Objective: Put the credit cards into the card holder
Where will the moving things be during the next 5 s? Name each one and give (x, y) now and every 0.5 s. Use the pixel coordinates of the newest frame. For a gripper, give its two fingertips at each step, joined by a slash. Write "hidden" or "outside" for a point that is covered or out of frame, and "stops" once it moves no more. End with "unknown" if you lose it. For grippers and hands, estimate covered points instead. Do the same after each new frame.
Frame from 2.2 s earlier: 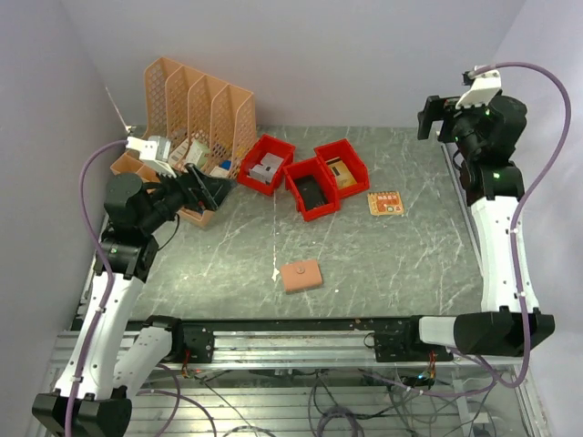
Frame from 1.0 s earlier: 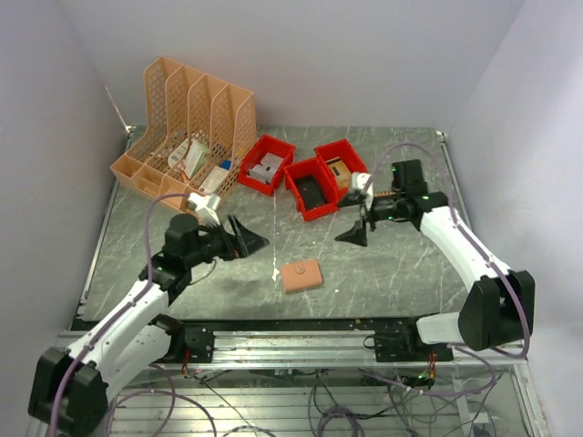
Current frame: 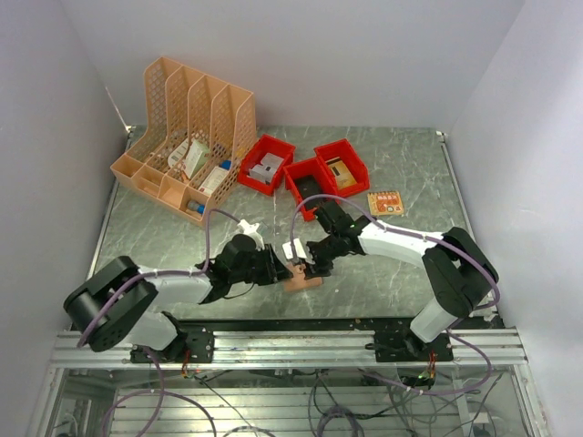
tan leather card holder: (301, 275) (301, 275) (301, 275) (301, 275) (301, 275) (301, 275) (301, 273) (303, 261) (302, 263) (301, 268) (308, 260)
robot's left gripper: (289, 275)/(292, 274) (291, 278)/(291, 278) (291, 277)/(291, 277) (278, 265)/(290, 264) (272, 269)/(281, 267) stops
robot's right gripper: (305, 279)/(299, 265) (300, 275)/(298, 267) (299, 261)/(299, 260) (306, 243)/(306, 242) (299, 267)/(296, 248) (298, 266)/(296, 254) (296, 258)/(296, 256) (305, 241)/(306, 239) (309, 244)/(309, 242) (310, 243)/(310, 241) (330, 232)/(330, 231)

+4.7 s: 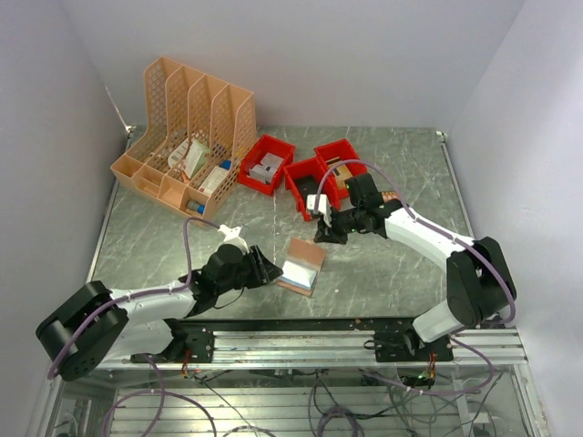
tan leather card holder: (302, 266) (314, 255) stops
robot's left gripper: (274, 272)/(282, 270) (277, 267)/(284, 266) (285, 268)/(291, 266) (292, 264)/(300, 262) (298, 265)/(307, 262) (297, 266)/(309, 262) (300, 265)/(314, 261) (304, 261)/(319, 257) (323, 244)/(338, 243) (327, 245)/(340, 245) (326, 246)/(331, 247)
robot's right gripper: (315, 240)/(315, 238) (343, 236)/(345, 230) (318, 237)/(318, 231) (326, 250)/(326, 249) (325, 253)/(326, 252) (325, 253)/(325, 252) (325, 253)/(325, 252) (325, 253)/(325, 252) (325, 252)/(326, 251) (338, 230)/(340, 227) (326, 244)/(326, 244)

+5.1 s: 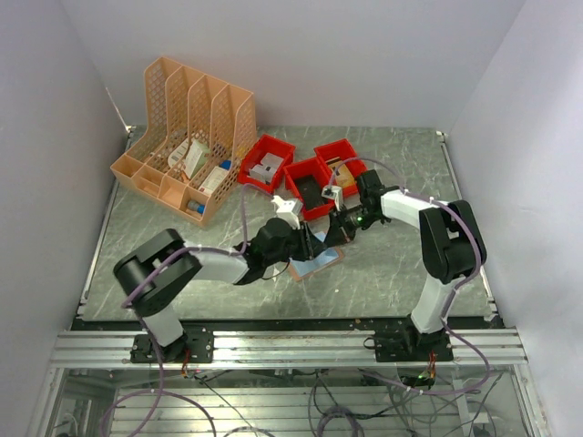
tan leather card holder: (314, 256) (314, 256) (314, 256) (314, 256) (315, 254) (318, 253) (320, 251) stops
robot's left gripper: (321, 246)/(326, 247) (294, 259)/(308, 258) (292, 264)/(306, 261) (296, 262)/(309, 260) (301, 258)/(313, 256) (306, 255)/(315, 253) (308, 255)/(317, 254) (318, 249)/(327, 249) (309, 253)/(323, 253) (302, 246)/(313, 246) (302, 254)/(314, 253)

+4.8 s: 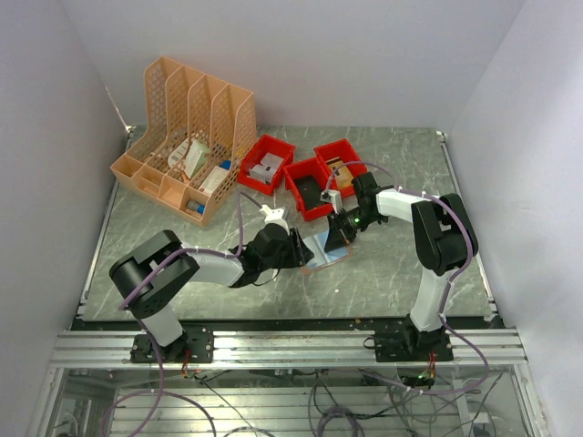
robot's left gripper: (302, 255)/(312, 254) (300, 256)/(313, 254) (301, 257)/(314, 255) (305, 255)/(317, 253) (312, 252)/(323, 250) (318, 250)/(330, 249) (329, 245)/(340, 245) (331, 248)/(337, 248) (328, 249)/(331, 249) (319, 252)/(324, 252) (298, 229)/(311, 233)
robot's right gripper: (325, 250)/(325, 250) (325, 250)/(326, 250) (325, 251)/(326, 250) (325, 251)/(326, 250) (325, 250)/(326, 250) (325, 250)/(325, 250) (336, 232)/(337, 231) (338, 231)/(338, 230) (331, 247)/(332, 247) (330, 247)/(331, 246) (333, 227)/(334, 225)

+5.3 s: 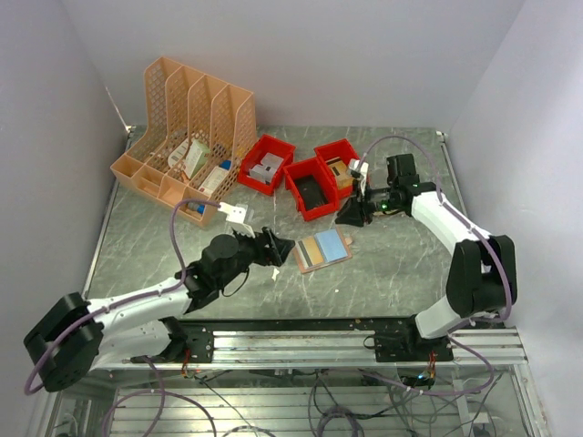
red bin with black cards: (312, 188) (312, 188) (312, 188) (314, 194) (314, 199) (314, 201) stops
robot's left gripper: (272, 235)/(292, 240) (261, 243)/(281, 246) (250, 246)/(270, 247) (246, 249)/(267, 250) (245, 250)/(266, 250) (241, 252)/(261, 251) (238, 259)/(259, 257) (251, 259)/(269, 258) (285, 256)/(294, 255) (298, 249)/(305, 248) (302, 244)/(308, 243)
robot's right gripper: (336, 221)/(337, 215) (331, 193)/(332, 178) (310, 191)/(310, 189) (315, 212)/(315, 211) (302, 226)/(301, 224) (300, 192)/(301, 178) (254, 180)/(260, 169) (284, 184)/(287, 168) (310, 207)/(304, 188) (312, 213)/(307, 194) (314, 221)/(309, 205)

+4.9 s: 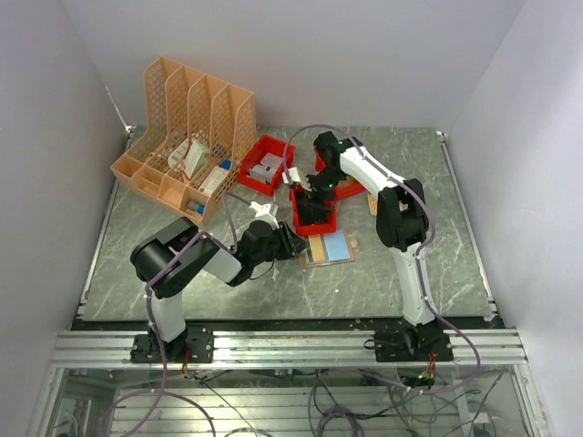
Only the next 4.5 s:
robot's left gripper: (301, 244)/(308, 243) (303, 240)/(309, 239) (308, 237)/(314, 236) (308, 235)/(313, 234) (308, 235)/(313, 234) (306, 233)/(311, 232) (305, 232)/(310, 231) (299, 235)/(305, 234) (289, 233)/(295, 233) (277, 243)/(283, 242)
robot's right gripper: (314, 219)/(309, 202) (312, 219)/(309, 206) (311, 217)/(310, 210) (311, 215)/(310, 209) (311, 215)/(310, 211) (314, 226)/(313, 222) (313, 223)/(313, 221) (307, 224)/(307, 223) (309, 204)/(309, 203) (310, 213)/(310, 211)

